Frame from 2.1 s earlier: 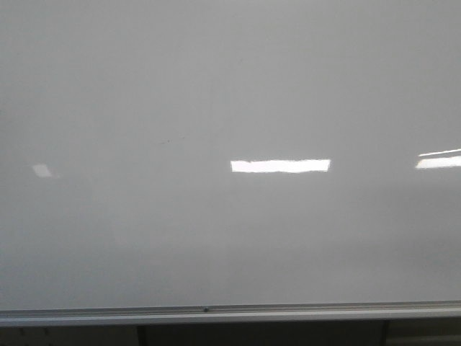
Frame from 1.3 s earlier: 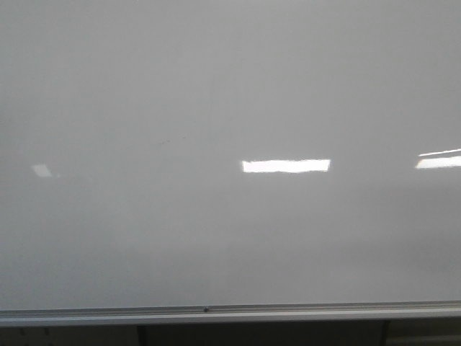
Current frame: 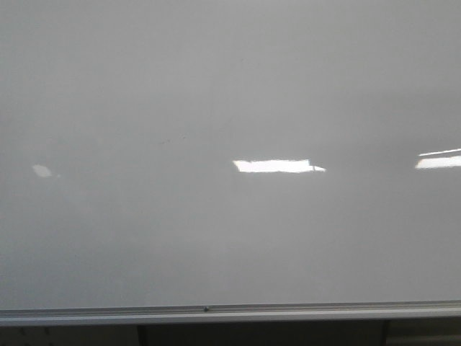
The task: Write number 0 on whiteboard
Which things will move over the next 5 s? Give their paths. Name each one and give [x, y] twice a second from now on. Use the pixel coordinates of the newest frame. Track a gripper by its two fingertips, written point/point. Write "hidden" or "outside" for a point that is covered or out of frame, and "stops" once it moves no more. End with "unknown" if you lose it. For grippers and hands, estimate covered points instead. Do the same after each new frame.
white marker with black tip and tape wrapping: hidden hidden hidden hidden hidden hidden hidden [66, 172] [139, 157] [198, 146] [201, 144]
robot's left gripper: outside outside outside outside outside outside outside [53, 202]/[62, 205] [170, 208]/[173, 209] [180, 203]/[181, 202] [185, 198]/[186, 197]
robot's right gripper: outside outside outside outside outside outside outside outside outside outside/[330, 48] [232, 45]/[265, 105]

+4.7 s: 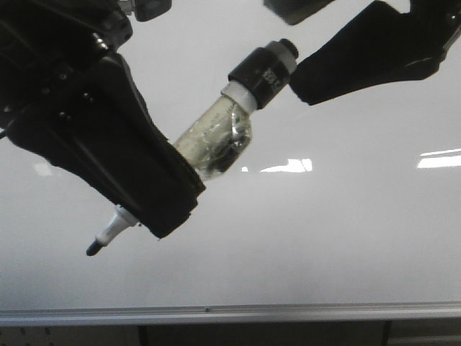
white marker with black tip and tape wrapping: [198, 146] [202, 143] [201, 143] [248, 159] [429, 70] [428, 2] [405, 0] [385, 0] [381, 22] [383, 34] [389, 41]
robot's left gripper: [180, 203]/[181, 202] [185, 198]/[186, 197] [185, 201]/[185, 199] [185, 201]/[189, 193] [186, 200]/[189, 193] [187, 197]/[187, 197] stops
robot's right gripper: [286, 4]/[311, 70] [222, 63]/[252, 107] [229, 72]/[242, 93] [244, 89]/[256, 107] [439, 22]/[453, 26] outside outside outside outside outside outside

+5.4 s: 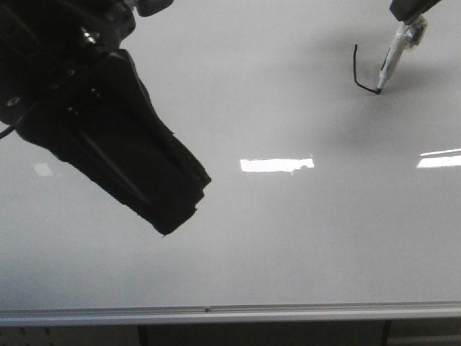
white marker with black tip and tape wrapping: [398, 45] [414, 33] [413, 0] [389, 0] [366, 4] [351, 0] [308, 0] [262, 0] [238, 15] [221, 40] hidden
robot's left gripper: [188, 196]/[188, 196] [188, 196]/[188, 196] [188, 196]/[188, 196] [188, 196]/[188, 196] [188, 196]/[188, 196] [205, 175]/[206, 175] [247, 77]/[274, 15] [260, 47]/[276, 5] [265, 34]/[270, 22] [184, 123]/[187, 123] [13, 100]/[21, 98]
robot's right gripper: [403, 1]/outside outside outside outside outside outside outside outside outside outside outside

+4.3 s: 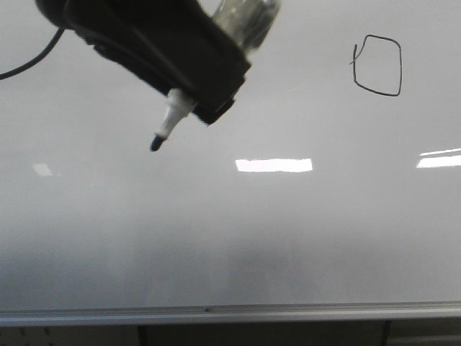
robot's left gripper: [227, 84]/[230, 78] [80, 107]/[87, 106] outside outside outside outside outside stops

